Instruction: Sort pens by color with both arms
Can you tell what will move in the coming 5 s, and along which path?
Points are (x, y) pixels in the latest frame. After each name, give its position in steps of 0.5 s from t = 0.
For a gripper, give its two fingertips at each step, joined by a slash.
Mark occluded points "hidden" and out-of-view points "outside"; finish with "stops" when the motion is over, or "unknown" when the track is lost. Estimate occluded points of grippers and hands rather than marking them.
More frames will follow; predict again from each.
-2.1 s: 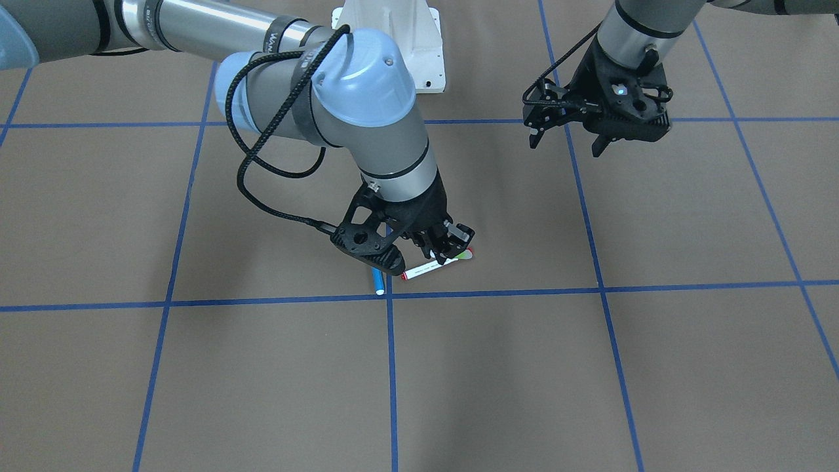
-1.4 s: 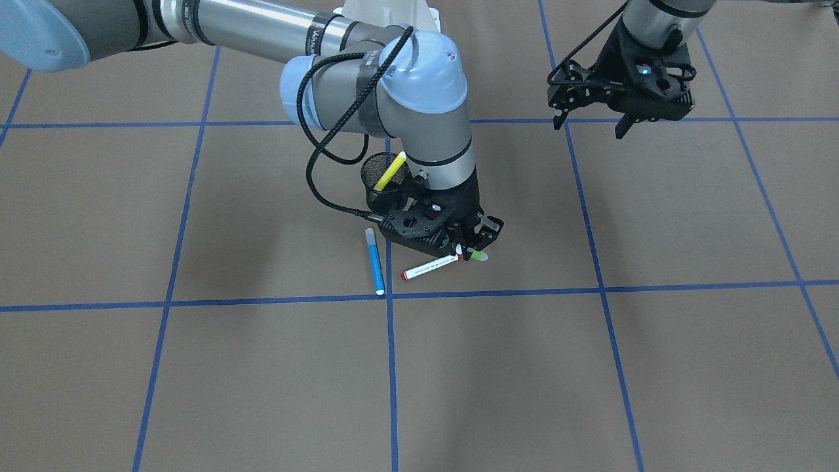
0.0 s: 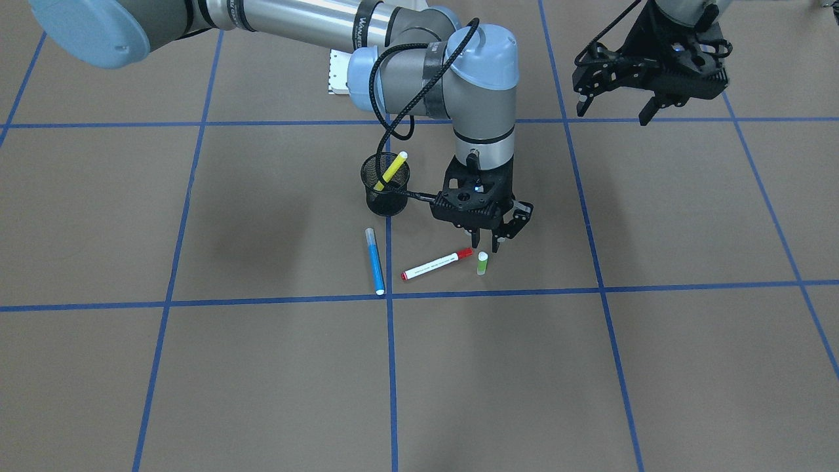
green marker: (482, 264) (459, 300) stops
robot's left gripper: (639, 122)/(582, 113) (639, 122)/(582, 114) (632, 131)/(575, 123) (590, 145)/(535, 137) (521, 156)/(469, 145) (466, 178)/(419, 162) (442, 169)/(400, 153) (423, 163)/(388, 147) (417, 170)/(386, 151) (416, 169)/(389, 153) (411, 166)/(391, 154)
robot's right gripper: (499, 249)/(472, 243) (512, 242)/(462, 234) (469, 228)/(414, 224) (344, 224)/(286, 227) (249, 217)/(188, 223) (202, 218)/(140, 222) (192, 214)/(129, 214) stops

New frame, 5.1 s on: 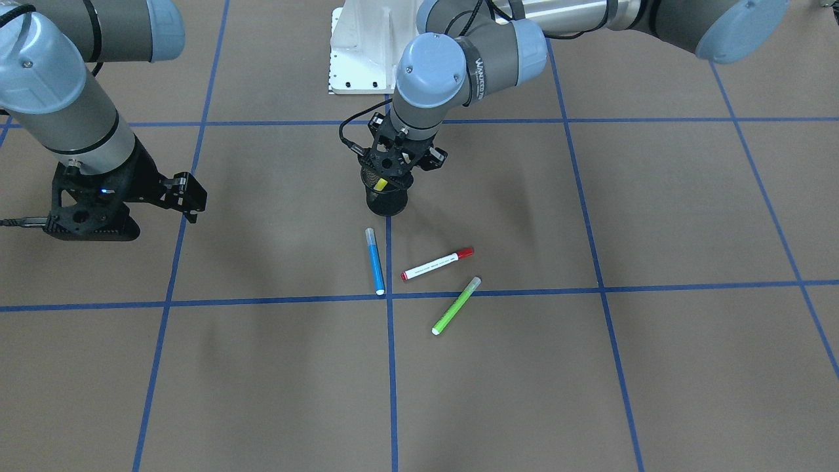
yellow marker: (388, 176) (387, 175) (387, 175) (385, 170) (383, 165) (421, 181) (459, 196) (491, 214) (497, 251) (503, 287) (509, 323)
robot's left gripper: (411, 165)/(392, 154) (406, 162)/(393, 154) (405, 161)/(394, 154) (402, 157)/(393, 153) (400, 144)/(392, 139) (414, 109)/(405, 104) (458, 111)/(447, 106) (506, 193)/(496, 190) (534, 274)/(524, 272) (539, 300)/(530, 299) (522, 295)/(513, 293)

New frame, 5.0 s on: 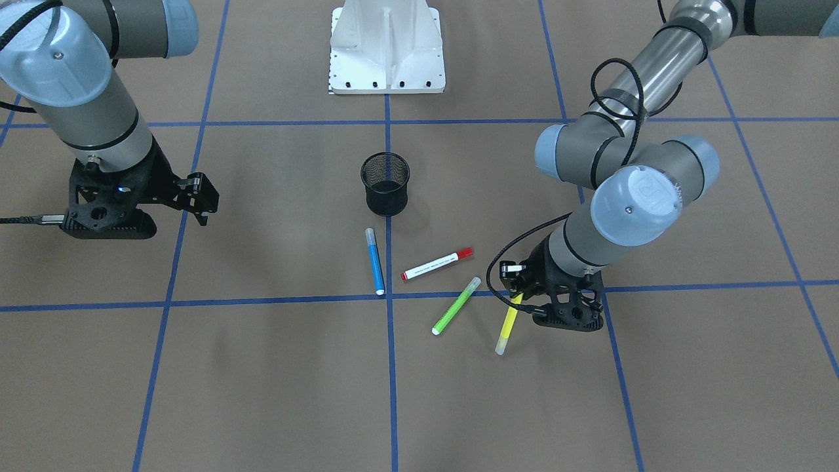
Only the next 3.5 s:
robot's left gripper: (522, 295)/(513, 293) (524, 293)/(506, 290) (558, 293)/(509, 285) (653, 314)/(601, 299) (796, 315)/(741, 296) outside outside outside
robot's right gripper: (203, 220)/(140, 220) (203, 221)/(141, 220) (195, 223)/(130, 225) (133, 244)/(62, 255) (11, 278)/outside outside outside outside

